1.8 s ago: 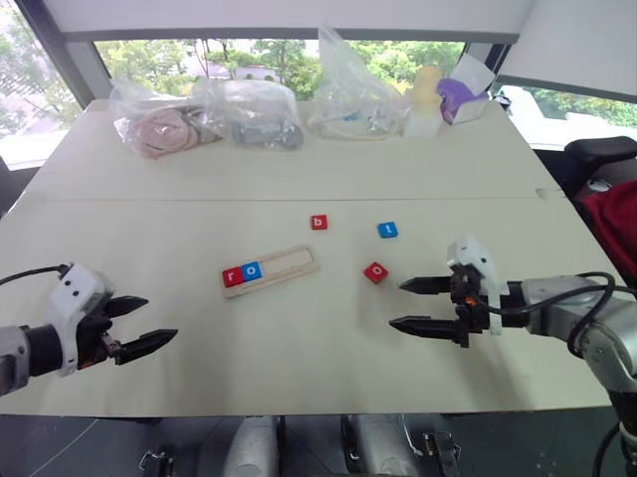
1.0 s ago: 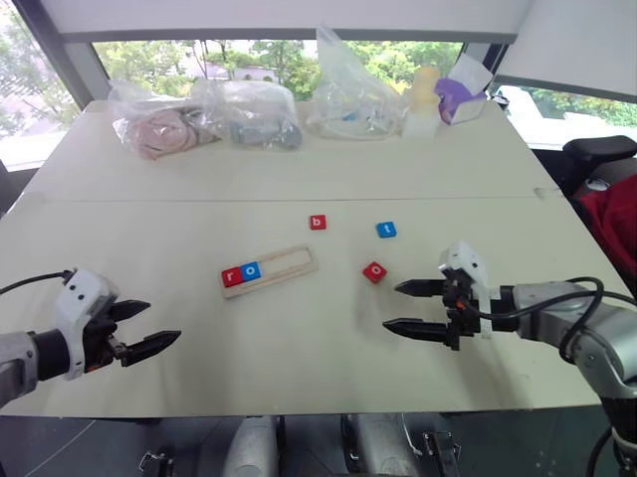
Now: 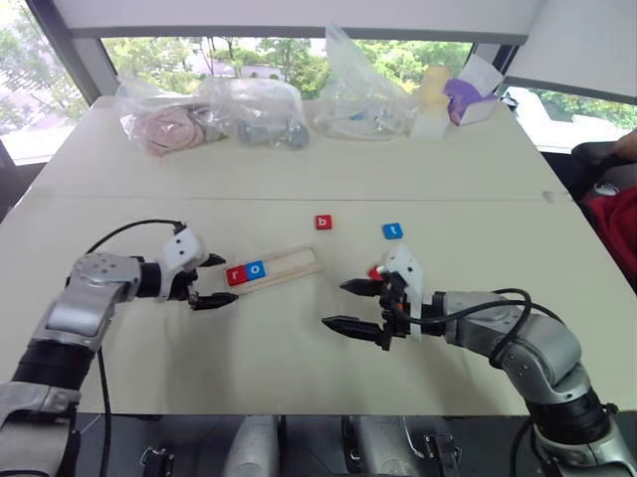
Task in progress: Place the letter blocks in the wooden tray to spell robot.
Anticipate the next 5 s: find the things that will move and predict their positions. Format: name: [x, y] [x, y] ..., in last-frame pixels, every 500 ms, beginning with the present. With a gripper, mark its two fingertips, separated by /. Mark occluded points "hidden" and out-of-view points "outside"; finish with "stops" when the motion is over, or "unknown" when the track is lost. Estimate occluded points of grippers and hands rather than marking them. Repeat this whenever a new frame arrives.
wooden tray: [274, 271] [278, 269] [288, 275] [298, 281] [300, 284] [292, 285] [289, 285] [294, 284] stops
red letter r block: [236, 275] [241, 273] [253, 275] [265, 276] [267, 278] [259, 281] [256, 282] [262, 281] stops
blue letter o block: [255, 269] [259, 268] [271, 273] [283, 277] [286, 280] [278, 281] [275, 281] [281, 281] stops
red letter b block: [323, 222] [326, 224] [325, 224] [323, 224] [318, 224] [309, 224] [304, 226] [348, 230] [396, 262] [408, 282] [409, 282]
blue letter t block: [392, 231] [395, 233] [393, 233] [391, 233] [390, 233] hidden [372, 230] hidden [379, 230] stops
left gripper: [227, 261]/[239, 297] [239, 259]/[253, 292] [251, 261]/[259, 296] [263, 262]/[266, 301] [247, 265]/[248, 305] [205, 250]/[218, 288] [191, 217]/[222, 251] [229, 226]/[255, 262] [272, 236]/[291, 276] [277, 251]/[289, 296] [271, 266]/[278, 314]
right gripper: [339, 285]/[321, 320] [347, 283]/[327, 315] [368, 272]/[345, 299] [389, 260]/[362, 283] [381, 236]/[352, 256] [338, 213]/[309, 229] [311, 218]/[288, 230] [353, 226]/[338, 236] [402, 258]/[386, 264] [435, 238]/[406, 248] [435, 242]/[413, 270]

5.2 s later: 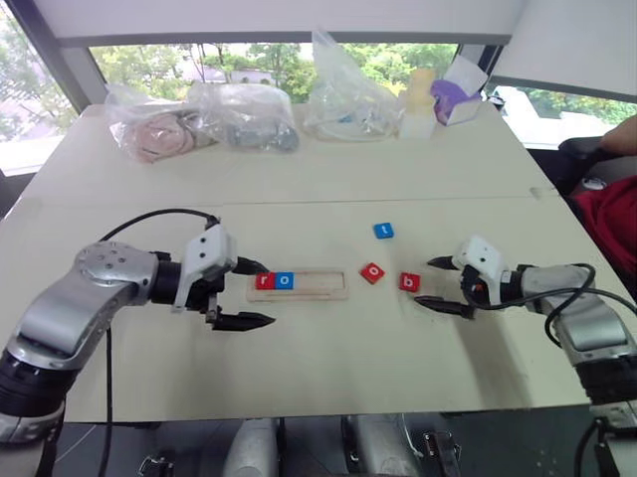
red letter b block: [409, 282] [410, 283] [322, 270] [301, 275] stops
red letter o block: [372, 273] [374, 273] hidden hidden hidden hidden [372, 273] [374, 272] [380, 270] [409, 293] [407, 292]
left gripper: [270, 271]/[276, 320] [245, 272]/[255, 317] [221, 262]/[232, 305] [218, 265]/[230, 307] [220, 264]/[233, 306] [230, 259]/[244, 302] [255, 256]/[267, 298] [271, 254]/[283, 297] [271, 254]/[284, 297] [289, 254]/[300, 298] [283, 267]/[290, 315]
right gripper: [427, 262]/[413, 298] [410, 272]/[406, 293] [321, 258]/[318, 280] [301, 263]/[298, 286] [298, 263]/[295, 293] [323, 243]/[313, 281] [371, 234]/[346, 262] [384, 258]/[356, 276] [388, 263]/[369, 274] [412, 282]/[397, 298] [435, 237]/[397, 258]

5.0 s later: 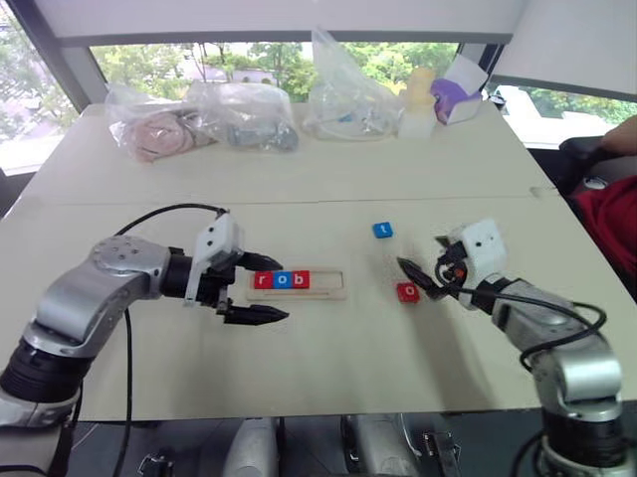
red letter o block: [407, 292] [407, 290] [385, 279] [331, 253] [324, 271] [320, 278] stops
blue letter t block: [382, 230] [381, 230] [381, 230] hidden [382, 230] [382, 230] hidden [383, 230] [383, 230] [397, 250] [404, 276]
left gripper: [283, 267]/[290, 315] [272, 290]/[276, 340] [254, 274]/[263, 320] [223, 230]/[238, 267] [224, 241]/[240, 279] [225, 241]/[241, 279] [230, 243]/[246, 281] [247, 231]/[264, 271] [269, 214]/[289, 253] [276, 234]/[292, 275] [292, 255]/[300, 302]
right gripper: [435, 237]/[397, 258] [409, 268]/[402, 303] [381, 265]/[379, 290] [329, 242]/[325, 263] [322, 261]/[318, 283] [318, 267]/[315, 288] [346, 242]/[337, 275] [384, 215]/[364, 241] [390, 222]/[373, 233] [403, 242]/[386, 253] [415, 263]/[390, 278]

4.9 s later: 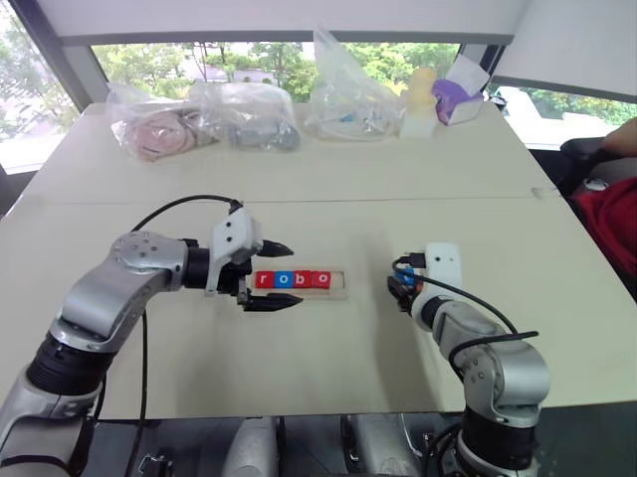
blue letter t block: [404, 275] [405, 277] [403, 276] [393, 271] [363, 263] [354, 270] [345, 278] [339, 277] stops
left gripper: [294, 252]/[304, 299] [284, 263]/[287, 312] [286, 264]/[290, 313] [265, 259]/[273, 304] [252, 253]/[263, 296] stops
right gripper: [415, 268]/[388, 279] [417, 243]/[397, 275] [409, 253]/[400, 290] [394, 260]/[391, 283] [366, 253]/[361, 273] [357, 260]/[351, 281] [348, 268]/[342, 289] [342, 267]/[336, 288] [335, 263]/[329, 292] [339, 251]/[330, 291] [352, 239]/[341, 277]

